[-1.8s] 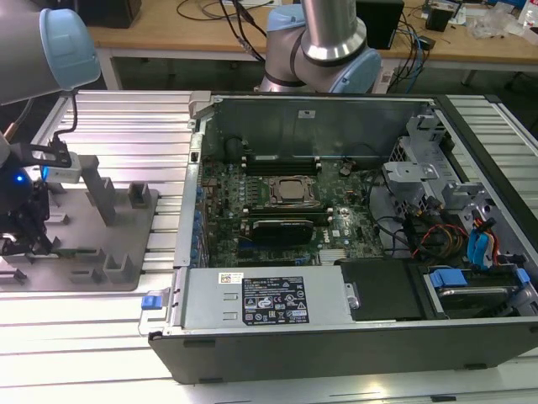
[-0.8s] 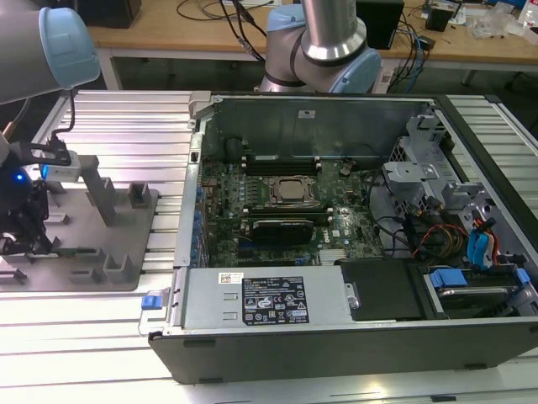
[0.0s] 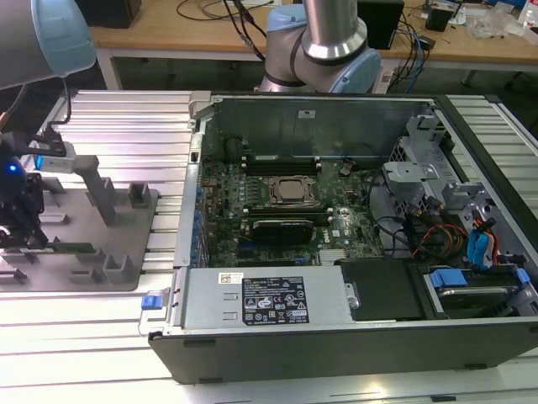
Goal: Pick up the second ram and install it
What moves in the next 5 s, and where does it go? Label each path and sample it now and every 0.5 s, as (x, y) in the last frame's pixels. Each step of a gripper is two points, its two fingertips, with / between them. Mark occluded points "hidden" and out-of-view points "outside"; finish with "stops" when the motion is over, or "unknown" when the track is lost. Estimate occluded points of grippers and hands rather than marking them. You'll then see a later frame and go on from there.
green RAM stick: (48, 248) (40, 237) (30, 224) (17, 205) (9, 191) (5, 178) (3, 160) (2, 151) (2, 148) (2, 146) (8, 146)
gripper: (45, 260)/(45, 260) (34, 248)/(34, 248) (25, 236)/(25, 236) (13, 220)/(13, 220) (2, 205)/(2, 205) outside outside outside outside outside (3, 161)/(3, 161)

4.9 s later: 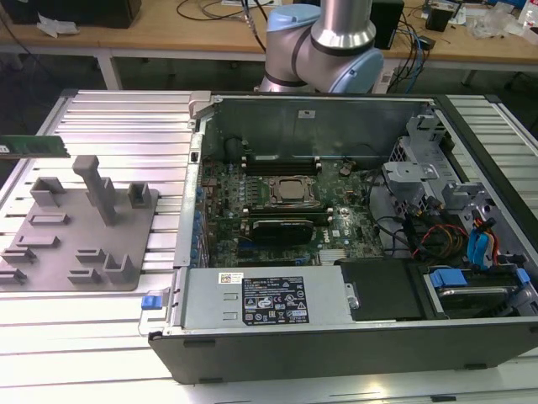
green RAM stick: (6, 146) (18, 146) (29, 146) (40, 146) (52, 146) (66, 146) (81, 146) (95, 146) (112, 146) (129, 146) (154, 147)
gripper: outside (15, 161)/(15, 161) (29, 160)/(29, 160) (40, 160)/(40, 160) (51, 160)/(51, 160) (64, 160)/(64, 160) (79, 160)/(79, 160) (93, 159)/(93, 159) (110, 159)/(110, 159) (126, 159)/(126, 159) (145, 158)/(145, 158)

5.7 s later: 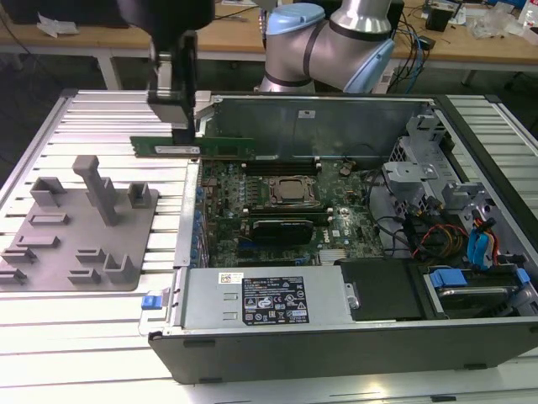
green RAM stick: (193, 148) (216, 148) (249, 149) (274, 150) (283, 150) (288, 151) (290, 154) (293, 157) (295, 160) stops
gripper: (186, 159)/(186, 159) (205, 159)/(205, 159) (241, 159)/(241, 159) (265, 159)/(265, 159) (279, 159)/(279, 159) (279, 161)/(279, 161) (281, 162)/(281, 162) (285, 166)/(285, 166) (287, 170)/(287, 170) stops

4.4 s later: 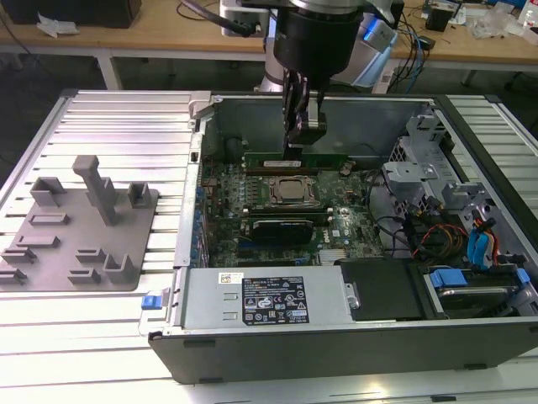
green RAM stick: (296, 162) (296, 164) (296, 164) (295, 163) (295, 163) (295, 165) (294, 170) (293, 174) stops
gripper: (287, 170)/(287, 170) (287, 172)/(287, 172) (287, 172)/(287, 172) (288, 172)/(288, 172) (287, 169)/(287, 169) (287, 173)/(287, 173) (286, 178)/(286, 178) (286, 183)/(286, 183) stops

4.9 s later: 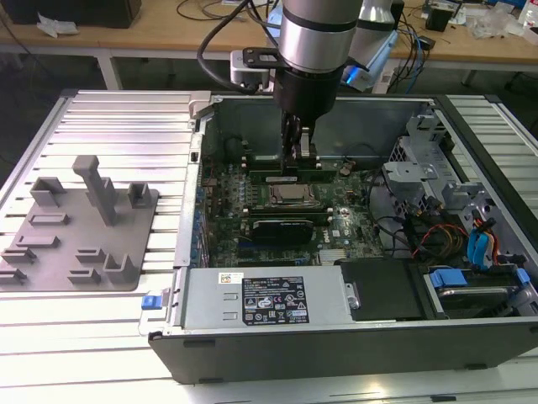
green RAM stick: (293, 178) (293, 178) (293, 178) (293, 179) (292, 182) (292, 188) (292, 191) (291, 194) (291, 197) (291, 200) (291, 202)
gripper: (285, 185)/(285, 185) (285, 185)/(285, 185) (285, 185)/(285, 185) (285, 187)/(285, 187) (285, 190)/(285, 190) (284, 195)/(284, 195) (283, 199)/(283, 199) (282, 205)/(282, 205) (282, 207)/(282, 207) (284, 208)/(284, 208) (283, 211)/(283, 211)

